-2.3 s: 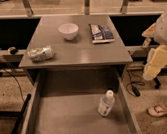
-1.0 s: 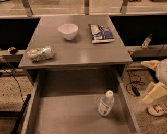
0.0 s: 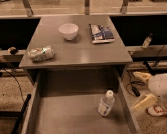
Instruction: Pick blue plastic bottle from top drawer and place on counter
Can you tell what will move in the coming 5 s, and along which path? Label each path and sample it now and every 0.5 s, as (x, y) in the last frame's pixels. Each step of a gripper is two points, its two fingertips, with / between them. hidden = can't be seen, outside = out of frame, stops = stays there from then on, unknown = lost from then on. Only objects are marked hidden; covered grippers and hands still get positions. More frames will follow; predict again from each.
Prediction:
clear plastic bottle with blue label: (106, 104) (106, 104) (106, 104) (106, 104) (106, 104) (105, 105) (105, 104) (116, 94) (125, 78) (132, 61) (135, 41)
white robot gripper with yellow fingers: (134, 73)/(131, 109) (126, 76)/(124, 114) (119, 79)/(117, 118) (112, 83)/(110, 121) (105, 85)/(104, 122) (101, 92)/(101, 115) (99, 94)/(98, 111) (110, 84)/(108, 101) (117, 69)/(118, 84) (123, 52)/(127, 65) (126, 32)/(130, 44)

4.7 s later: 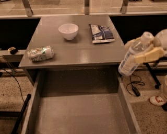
clear plastic bottle with blue label: (135, 55) (133, 38) (127, 29) (114, 32) (101, 35) stops
white robot gripper with yellow fingers: (126, 46)/(130, 59) (124, 30)/(128, 40) (120, 21)/(121, 28) (108, 24)/(108, 31) (96, 27)/(95, 34) (96, 27)/(94, 34) (96, 27)/(94, 34) (96, 27)/(93, 33) stops

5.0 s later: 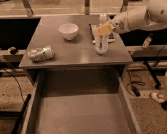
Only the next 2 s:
white robot gripper with yellow fingers: (96, 27)/(93, 32) (96, 26)/(92, 34) (98, 20)/(91, 36) (103, 18)/(95, 35) (116, 12)/(105, 31)

